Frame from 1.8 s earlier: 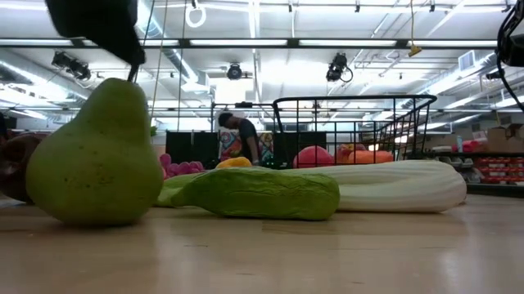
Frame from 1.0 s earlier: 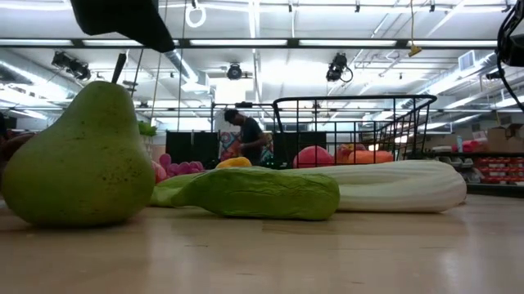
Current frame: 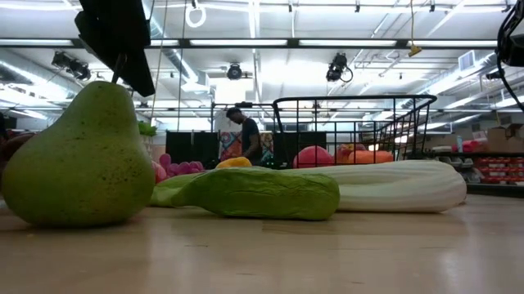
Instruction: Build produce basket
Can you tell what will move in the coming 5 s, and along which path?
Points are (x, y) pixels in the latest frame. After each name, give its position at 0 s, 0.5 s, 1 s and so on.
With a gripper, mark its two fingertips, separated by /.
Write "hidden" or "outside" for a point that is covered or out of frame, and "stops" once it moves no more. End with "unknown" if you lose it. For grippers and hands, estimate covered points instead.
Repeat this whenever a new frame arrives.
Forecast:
green pear: (84, 161) (84, 161) (84, 161) (93, 162) (96, 161) (103, 160) (105, 159) (94, 160) (89, 160) (79, 159) (79, 159)
robot's left gripper: (148, 95)/(142, 45) (135, 93)/(125, 62) (128, 90)/(122, 75) (126, 85)/(124, 81) (125, 86)/(123, 80) (142, 103)/(140, 94) (151, 98)/(150, 92) (153, 68)/(152, 60) (135, 65)/(131, 56) (116, 64)/(108, 58) (105, 42)/(98, 34)

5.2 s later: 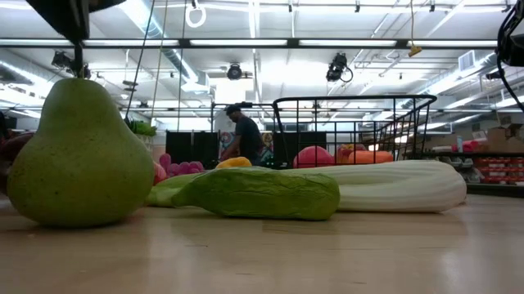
green pear: (79, 159) (79, 159) (79, 159) (79, 159) (79, 159) (82, 158) (155, 75) (235, 4) (275, 0) (288, 27) (312, 36)
robot's left gripper: (77, 36)/(70, 29) (34, 33)/(32, 32) (70, 66)/(52, 50) (82, 85)/(63, 76) (81, 81)/(73, 77) (87, 81)/(86, 80) outside outside outside outside (299, 6)/(297, 8)

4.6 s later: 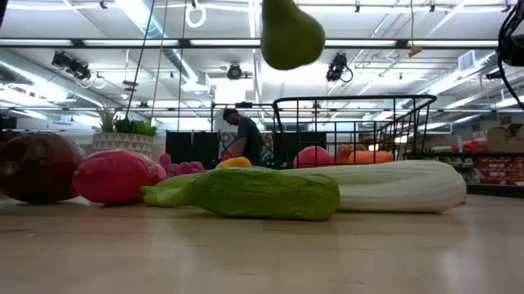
green pear: (290, 34) (318, 36) (335, 46) (335, 67) (335, 87) (326, 104) (316, 120) (328, 140) (343, 154) (346, 158) (347, 158)
robot's left gripper: outside (306, 6)/(304, 8) (314, 12)/(312, 14) (315, 24)/(314, 26) (313, 65)/(312, 66) (305, 89)/(306, 88) (305, 89)/(307, 87) (308, 75)/(310, 73) (311, 66)/(313, 63) (288, 76)/(289, 75) (243, 121)/(243, 121)

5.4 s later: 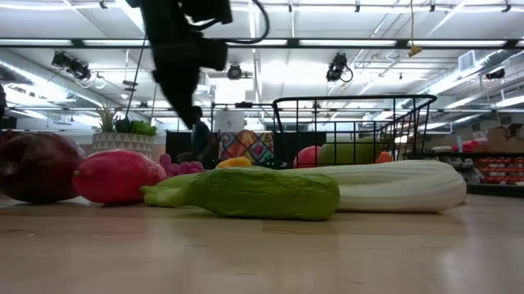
oblong red fruit: (120, 177) (120, 177) (120, 177) (120, 177) (139, 156) (158, 135) (177, 114) (223, 72) (248, 53) (250, 51) (272, 15)
robot's left gripper: (192, 129)/(192, 129) (135, 92)/(135, 92) (137, 110)/(143, 103) (130, 148)/(156, 144) (122, 172)/(141, 177) (137, 160)/(149, 161) (182, 105)/(188, 110) (229, 47)/(222, 73) (258, 21)/(246, 52) (248, 41)/(245, 64) (268, 18)/(277, 3)
robot's right gripper: outside outside outside outside outside outside outside outside outside outside/(383, 4) outside/(385, 8)

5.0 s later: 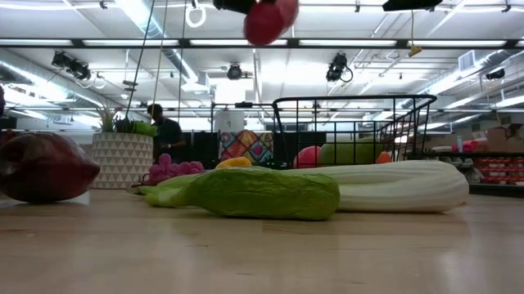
green pear: (347, 158) (347, 158) (347, 158) (347, 158) (347, 158) (347, 158) (347, 157) (339, 157) stops
oblong red fruit: (272, 15) hidden hidden hidden (299, 2) (324, 57) (342, 110) (343, 135) (337, 141) (332, 143) hidden
robot's left gripper: (268, 18)/(277, 3) outside outside outside outside (322, 58)/(330, 60) (342, 100)/(352, 104) (338, 133)/(344, 140) (335, 135)/(340, 143) (328, 139)/(333, 149) (332, 84)/(338, 86)
robot's right gripper: outside/(385, 8) outside/(398, 5) outside/(407, 2) outside/(407, 0) outside/(407, 0) outside/(407, 2) outside/(406, 0) stops

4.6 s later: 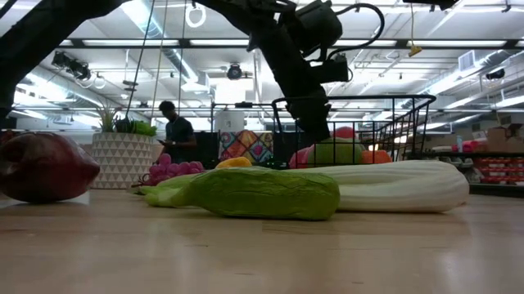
robot's left gripper: (327, 139)/(332, 149) (338, 70)/(341, 61) (303, 69)/(305, 69) (260, 51)/(258, 42) (247, 50)/(250, 30) (256, 47)/(270, 25) (258, 46)/(259, 20) (258, 47)/(260, 22) (256, 51)/(258, 26) stops

